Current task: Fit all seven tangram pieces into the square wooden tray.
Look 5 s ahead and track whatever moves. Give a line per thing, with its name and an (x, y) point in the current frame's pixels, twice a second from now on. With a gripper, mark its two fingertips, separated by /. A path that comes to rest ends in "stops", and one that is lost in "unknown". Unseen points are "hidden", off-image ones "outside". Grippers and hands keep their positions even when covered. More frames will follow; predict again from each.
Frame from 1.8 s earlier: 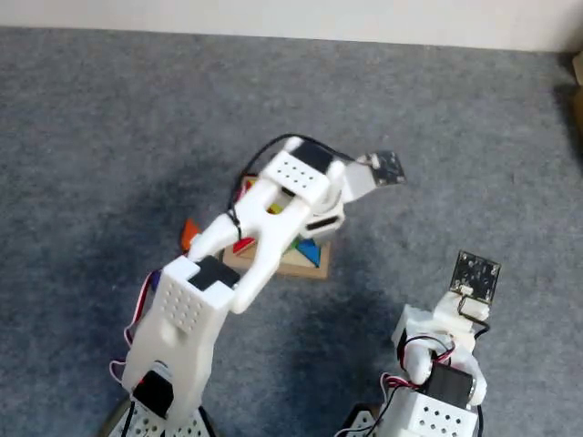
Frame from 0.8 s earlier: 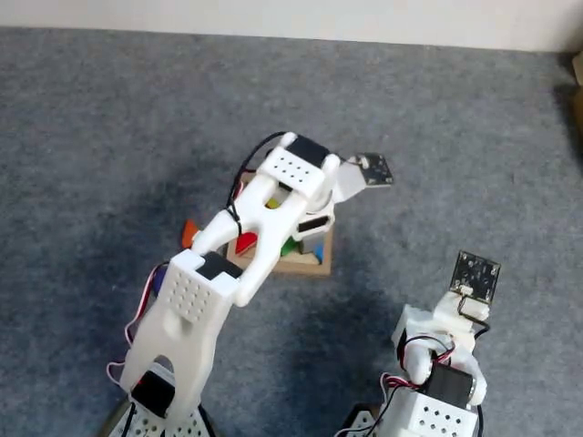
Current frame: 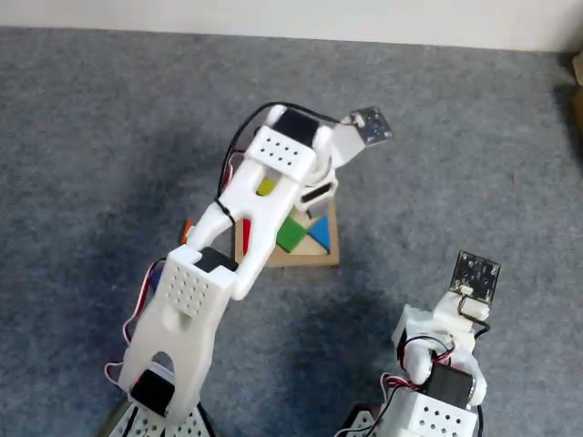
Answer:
square wooden tray: (286, 219) (286, 219) (286, 219) (286, 219) (286, 219) (286, 216) (286, 211) (277, 212) stops
large yellow triangle: (283, 193) (283, 193) (283, 193) (283, 193) (283, 193) (282, 190) (279, 186) (272, 186) stops
green square: (290, 234) (290, 234) (290, 234) (290, 234) (290, 234) (291, 232) (292, 229) (284, 224) (281, 226) stops
small light blue triangle: (321, 233) (321, 233) (321, 233) (321, 233) (321, 233) (323, 230) (325, 225) (314, 227) (310, 223) (308, 218) (307, 214)
left gripper: (312, 217)/(302, 206) (309, 219)/(299, 208) (308, 225)/(299, 213) (315, 235)/(305, 224) (310, 216)/(300, 206) (311, 222)/(301, 211) (313, 230)/(303, 219) (304, 230)/(295, 220) (303, 227)/(293, 217) (301, 216)/(291, 207) (298, 202)/(289, 194)

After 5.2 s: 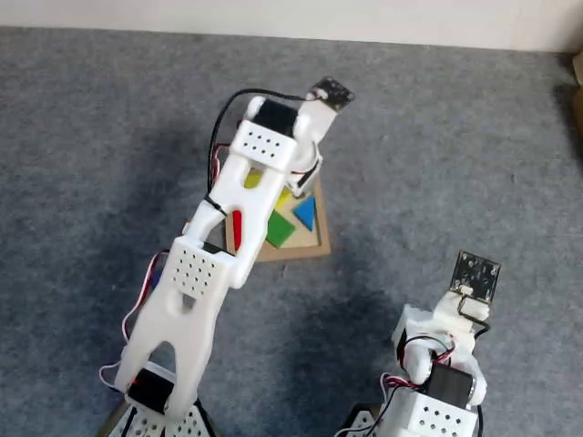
small light blue triangle: (306, 212) (300, 210) (293, 208) stops
left gripper: (297, 197)/(288, 189) (290, 192)/(281, 185) (284, 187)/(275, 180) (267, 180)/(258, 174) (204, 178)/(194, 173) (129, 226)/(117, 227) (97, 273)/(86, 277) (87, 288)/(77, 294) (84, 294)/(74, 300) stops
right gripper: (404, 339)/(417, 343) (404, 339)/(417, 343) (404, 339)/(417, 343) (404, 339)/(417, 343) (401, 326)/(416, 330) (369, 273)/(395, 271) (281, 257)/(307, 245) (214, 255)/(241, 238) (186, 258)/(213, 241) (190, 256)/(212, 242) (216, 242)/(235, 232)

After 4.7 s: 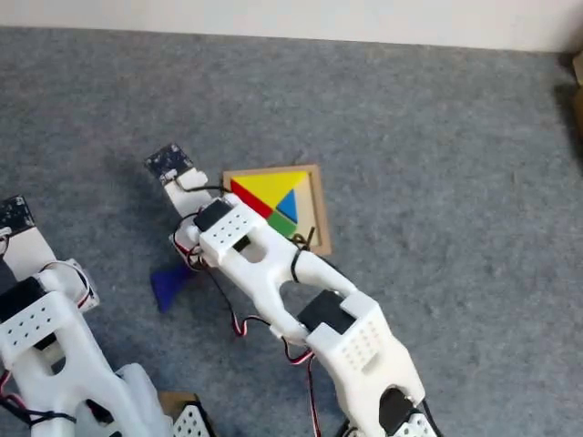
dark purple triangle: (169, 283) (169, 283) (169, 283) (169, 283) (169, 283) (169, 283) (169, 283) (169, 284) (170, 286) (177, 292) (215, 290)
left gripper: (84, 294)/(74, 300) (84, 294)/(74, 300) (84, 294)/(74, 300) (85, 294)/(75, 300) (85, 294)/(75, 300) (85, 294)/(75, 300) (68, 304)/(59, 312) (63, 306)/(54, 314) stops
right gripper: (193, 253)/(212, 241) (231, 234)/(251, 225) (269, 215)/(289, 209) (298, 200)/(319, 196) (295, 200)/(317, 195) (292, 198)/(315, 193) (206, 246)/(230, 235) (169, 281)/(193, 269) (161, 292)/(184, 281) (167, 297)/(189, 285) (200, 292)/(222, 279)

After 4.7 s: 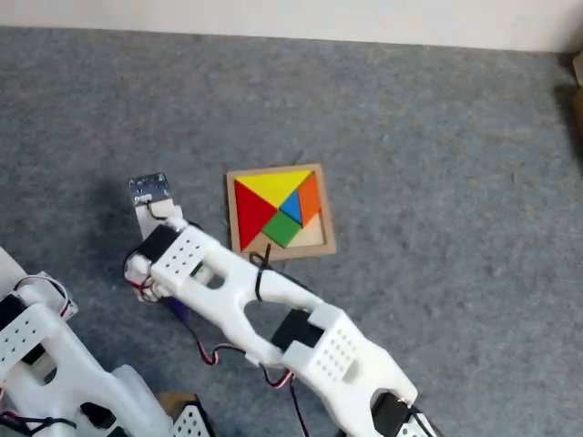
dark purple triangle: (181, 296) (228, 288) (234, 286) hidden hidden hidden hidden hidden hidden hidden hidden
right gripper: (170, 300)/(192, 288) (212, 289)/(233, 275) (218, 290)/(241, 274) (220, 297)/(245, 280) (218, 296)/(244, 280) (225, 301)/(250, 285) (227, 307)/(251, 290) (230, 316)/(252, 300) (230, 321)/(253, 304) (228, 316)/(251, 298) (225, 310)/(248, 293)

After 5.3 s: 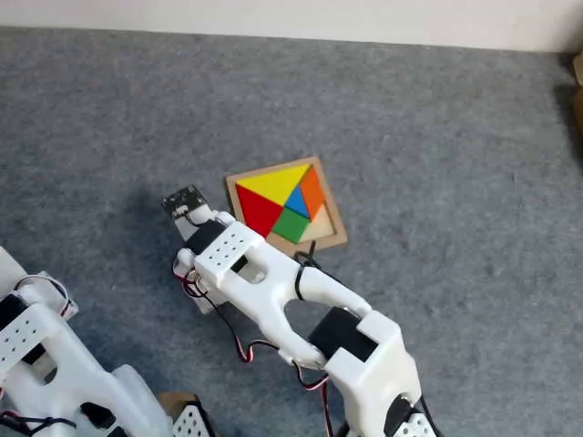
dark purple triangle: hidden hidden hidden hidden hidden hidden hidden hidden (279, 271) (318, 239) (320, 236)
right gripper: (221, 306)/(245, 290) (217, 303)/(240, 288) (217, 305)/(240, 289) (217, 303)/(240, 287) (218, 303)/(241, 288) (220, 306)/(242, 290) (228, 310)/(248, 295) (240, 304)/(260, 290) (265, 281)/(285, 266) (303, 247)/(324, 229) (313, 218)/(335, 203)

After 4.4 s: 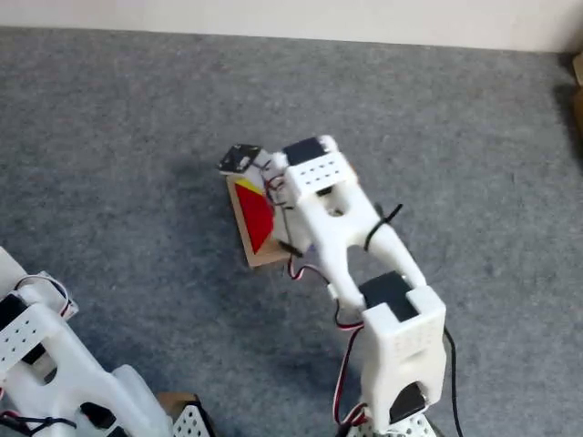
dark purple triangle: (318, 239) (320, 237) (322, 234) (321, 234) (320, 234) (318, 231) (317, 228) (316, 227) (315, 227) (317, 229) (321, 231)
right gripper: (302, 252)/(322, 234) (311, 224)/(333, 208) (321, 196)/(344, 182) (331, 213)/(353, 204) (342, 231)/(361, 225) (342, 231)/(360, 227) (337, 214)/(354, 210) (332, 195)/(350, 190) (321, 207)/(339, 201) (310, 240)/(327, 231) (318, 244)/(334, 234)

